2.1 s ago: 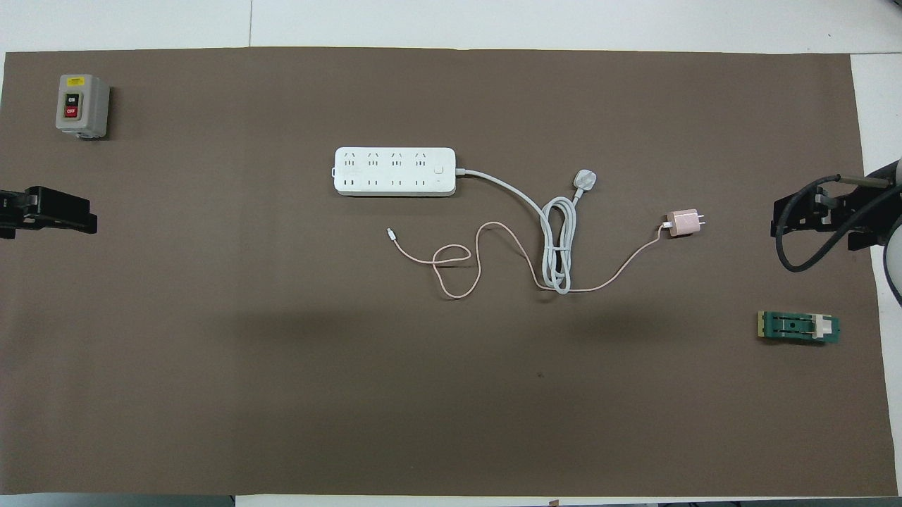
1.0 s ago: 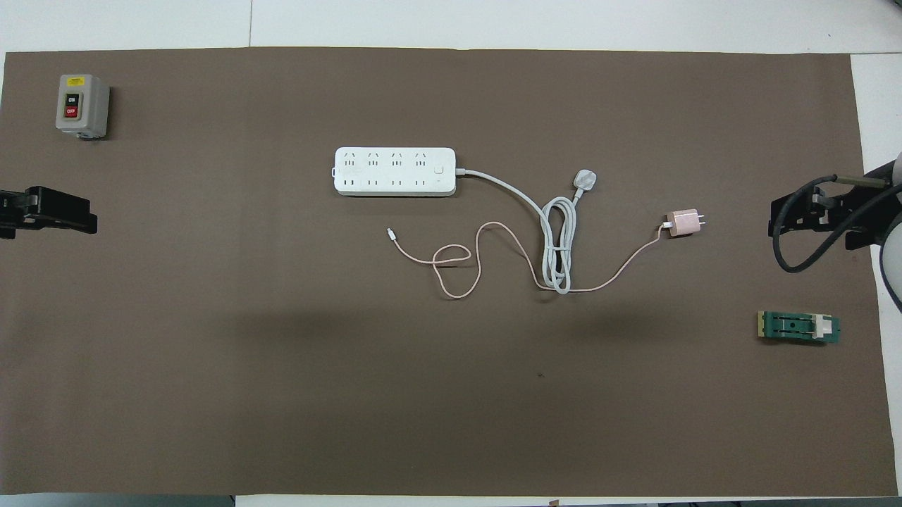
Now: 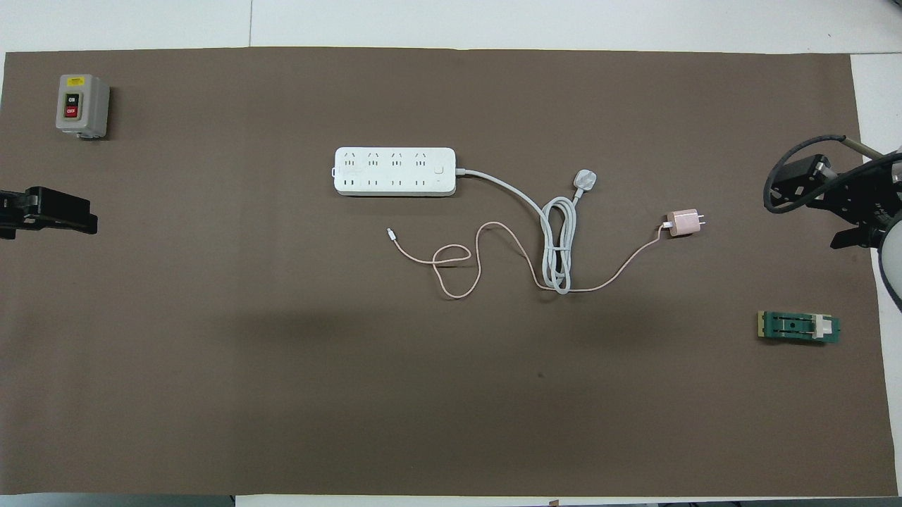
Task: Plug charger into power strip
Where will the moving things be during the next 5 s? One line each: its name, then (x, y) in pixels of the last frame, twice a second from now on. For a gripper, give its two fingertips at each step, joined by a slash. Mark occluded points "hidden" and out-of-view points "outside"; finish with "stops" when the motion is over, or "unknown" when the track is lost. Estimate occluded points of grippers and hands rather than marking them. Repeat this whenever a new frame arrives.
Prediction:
robot's left gripper: (87, 225)/(9, 231) (95, 235)/(17, 240) (145, 228)/(79, 234) (245, 215)/(210, 224) (316, 188)/(305, 205) (334, 199)/(338, 211) (364, 202)/(374, 215) (383, 214)/(391, 229) (408, 210)/(415, 227) (405, 207)/(412, 225) (403, 196)/(412, 218)
robot's right gripper: (833, 239)/(772, 201) (819, 254)/(770, 204) (797, 252)/(761, 197) (774, 262)/(756, 201) (740, 256)/(727, 199) (731, 237)/(713, 183) (710, 221)/(696, 171) (696, 228)/(687, 180) (697, 247)/(685, 200) (699, 255)/(686, 208) (698, 252)/(687, 210)

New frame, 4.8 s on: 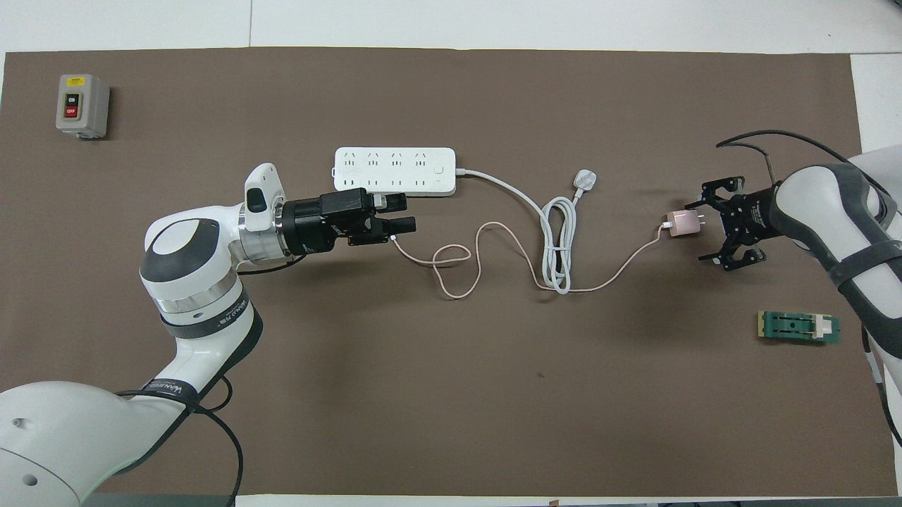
pink charger with cable: (684, 223) (681, 229) (653, 210) (618, 198) (557, 205) (504, 218) (470, 231) (467, 224) (466, 212) stops
robot's left gripper: (404, 200)/(412, 221) (401, 189)/(411, 212) (397, 172)/(408, 197) (397, 169)/(408, 195) (397, 171)/(406, 193) (398, 175)/(407, 191) (399, 176)/(407, 192) (410, 190)/(414, 204) (426, 204)/(426, 214) (436, 208)/(433, 218) (450, 215)/(445, 224)
robot's right gripper: (700, 254)/(687, 208) (692, 243)/(686, 220) (683, 223)/(680, 198) (623, 209)/(621, 183) (563, 218)/(561, 189) (503, 234)/(500, 203) (480, 247)/(475, 216) (478, 236)/(472, 206) (477, 225)/(472, 196) stops

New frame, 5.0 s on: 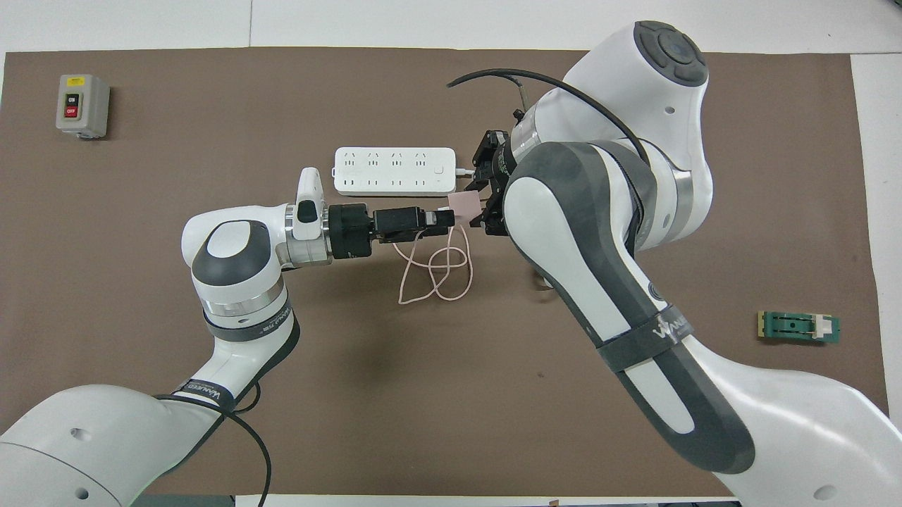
pink charger with cable: (464, 206) (464, 206) (464, 206) (464, 205) (464, 204) (463, 203) (455, 192) stops
robot's left gripper: (451, 215)/(445, 224) (455, 213)/(449, 229) (463, 206)/(455, 225) (462, 195)/(456, 216) (460, 193)/(455, 214) (456, 191)/(452, 213) (453, 193)/(450, 214) (454, 193)/(452, 214) (459, 198)/(456, 219) (435, 170)/(436, 191) (436, 168)/(437, 190)
robot's right gripper: (476, 220)/(471, 192) (476, 220)/(471, 192) (476, 219)/(471, 191) (475, 218)/(470, 189) (475, 218)/(470, 190) (474, 217)/(470, 189) (464, 206)/(460, 177) stops

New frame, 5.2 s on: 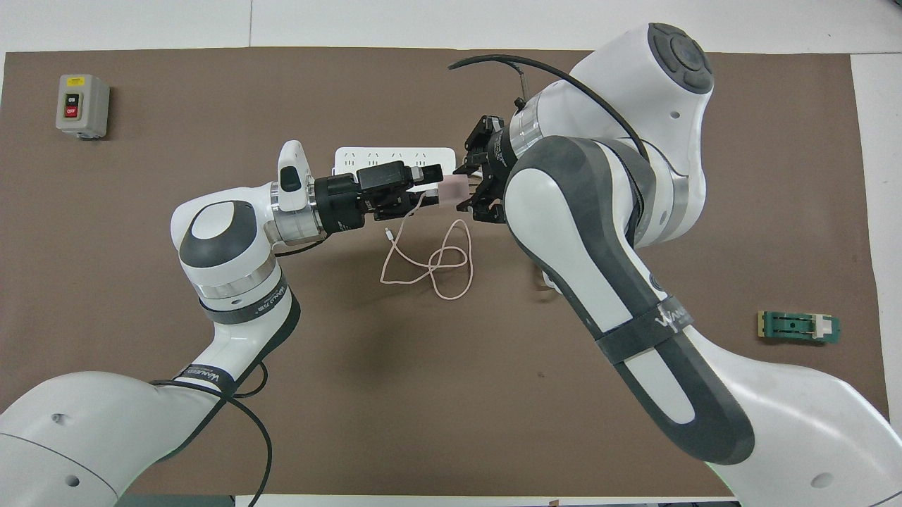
pink charger with cable: (452, 189) (453, 189) (454, 189) (451, 186) (435, 174) (395, 157) (281, 166) (232, 168) (195, 172) (187, 175) (212, 176)
robot's left gripper: (439, 170)/(439, 192) (448, 175)/(447, 190) (452, 182)/(451, 189) (451, 181)/(450, 188) (438, 163)/(437, 170) (395, 147)/(389, 154) (282, 160)/(270, 164) (226, 166)/(210, 168) (190, 167)/(173, 168) (183, 170)/(165, 174) (228, 164)/(210, 173)
robot's right gripper: (463, 204)/(459, 175) (463, 205)/(460, 176) (463, 205)/(460, 176) (463, 204)/(460, 175) (469, 214)/(464, 159) (489, 217)/(483, 156) (504, 213)/(498, 149) (565, 207)/(536, 147) (672, 204)/(617, 169) (778, 203)/(708, 201) (837, 207)/(763, 224)

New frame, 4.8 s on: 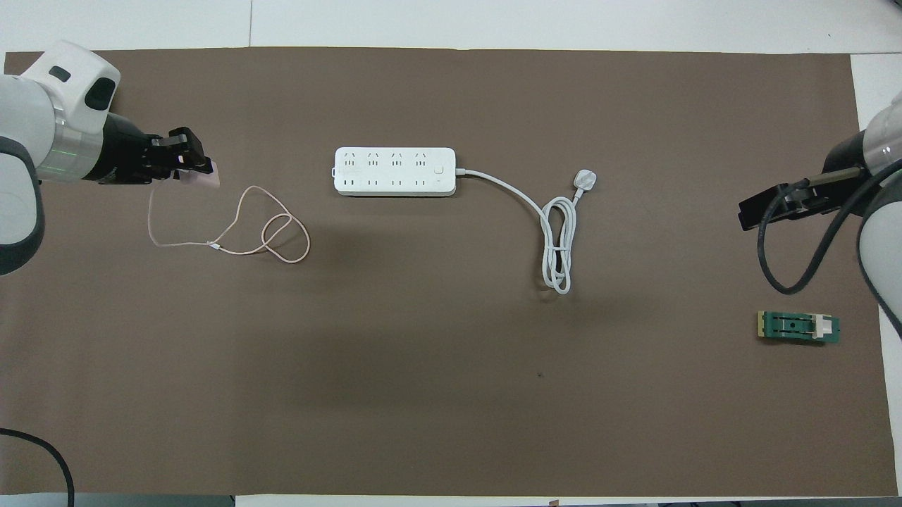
pink charger with cable: (200, 173) (238, 182) (256, 182) (296, 174) (320, 158) (335, 168) (339, 173) (340, 173) (342, 173) stops
robot's left gripper: (210, 164)/(192, 171) (242, 169)/(227, 183) (254, 168)/(246, 187) (296, 167)/(292, 186) (314, 149)/(312, 167) (330, 160)/(328, 177) (333, 165)/(331, 182) (334, 162)/(333, 179) (335, 163)/(334, 180) (342, 164)/(340, 181) (341, 167)/(340, 184)
robot's right gripper: (822, 205)/(749, 220) (841, 204)/(766, 229) (851, 205)/(775, 228) (884, 209)/(806, 229) (892, 219)/(815, 237) (898, 222)/(820, 240) outside/(825, 242) (879, 216)/(804, 227) stops

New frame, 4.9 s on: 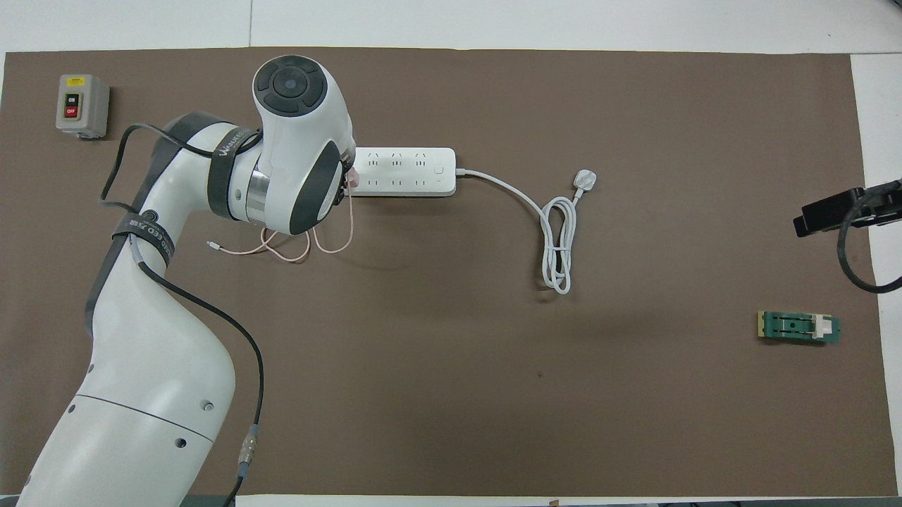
robot's left gripper: (342, 167)/(340, 183) (341, 166)/(340, 183) (341, 166)/(339, 182) (342, 170)/(341, 187) (343, 170)/(341, 187) (344, 171)/(342, 187) (344, 171)/(342, 187) (343, 171)/(341, 187) (343, 171)/(341, 187) (342, 168)/(337, 200) (317, 132)/(307, 186)

